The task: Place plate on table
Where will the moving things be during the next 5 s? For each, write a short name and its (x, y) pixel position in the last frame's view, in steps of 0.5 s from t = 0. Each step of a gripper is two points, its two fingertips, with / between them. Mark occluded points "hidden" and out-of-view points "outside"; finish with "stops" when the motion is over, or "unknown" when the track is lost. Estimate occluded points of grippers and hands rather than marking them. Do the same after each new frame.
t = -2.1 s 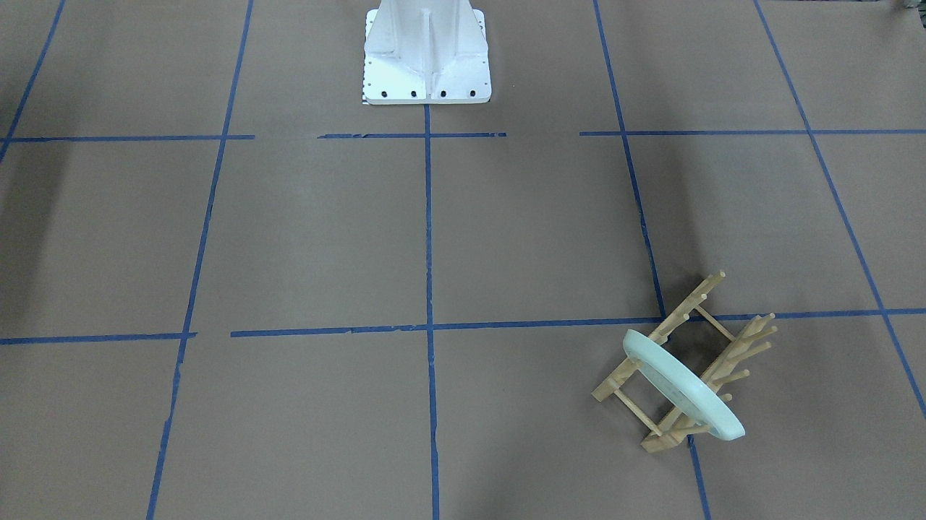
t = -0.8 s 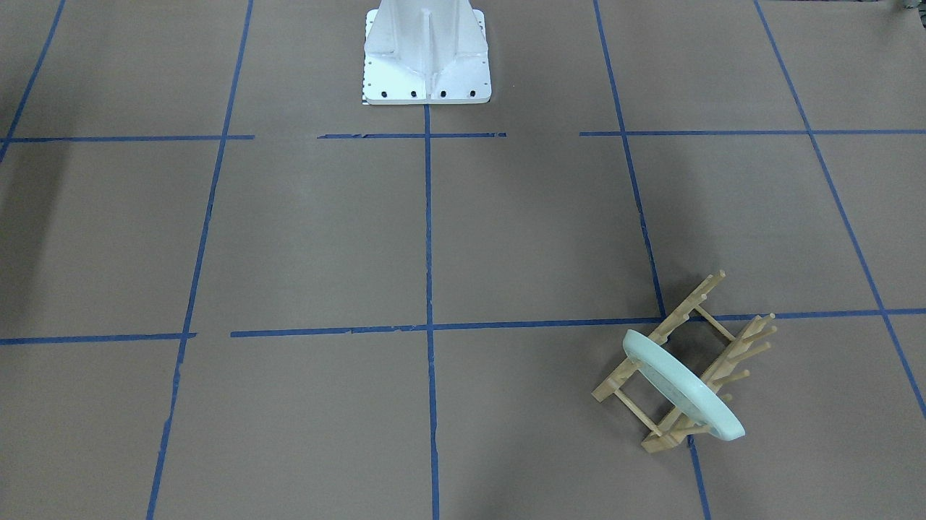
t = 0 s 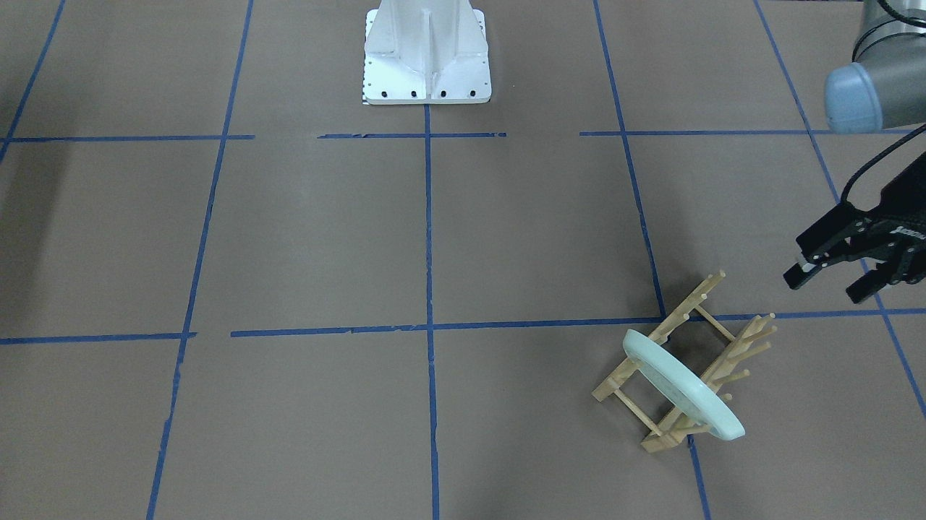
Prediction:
pale green plate: (683, 384) (683, 384) (683, 384) (683, 384) (684, 384) (688, 384) (716, 365) (767, 321) (811, 277) (698, 240) (630, 228)
robot's left gripper: (853, 298)/(793, 283) (761, 332)/(726, 335) (712, 353)/(692, 367) (681, 353)/(663, 366) (665, 359)/(653, 366) (661, 362)/(658, 363) (695, 364)/(694, 364) (787, 327)/(786, 327) (802, 229)/(800, 227) (680, 186)/(676, 183) (570, 183)/(564, 182)

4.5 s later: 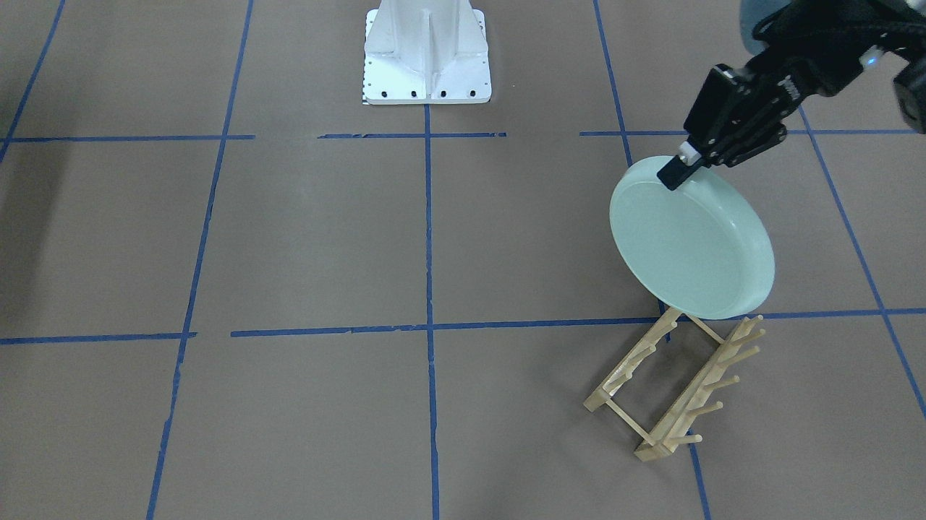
pale green plate: (692, 238) (626, 227) (566, 217) (563, 219) (561, 221) (559, 228) (557, 243) stops
robot's left gripper: (671, 186)/(668, 184) (565, 183)/(559, 182) (526, 178)/(520, 177) (523, 192)/(518, 191) (530, 189)/(526, 188) (531, 192)/(526, 191) (527, 189)/(487, 189) (517, 174)/(463, 173) (620, 207)/(558, 199) (860, 228)/(792, 216) outside

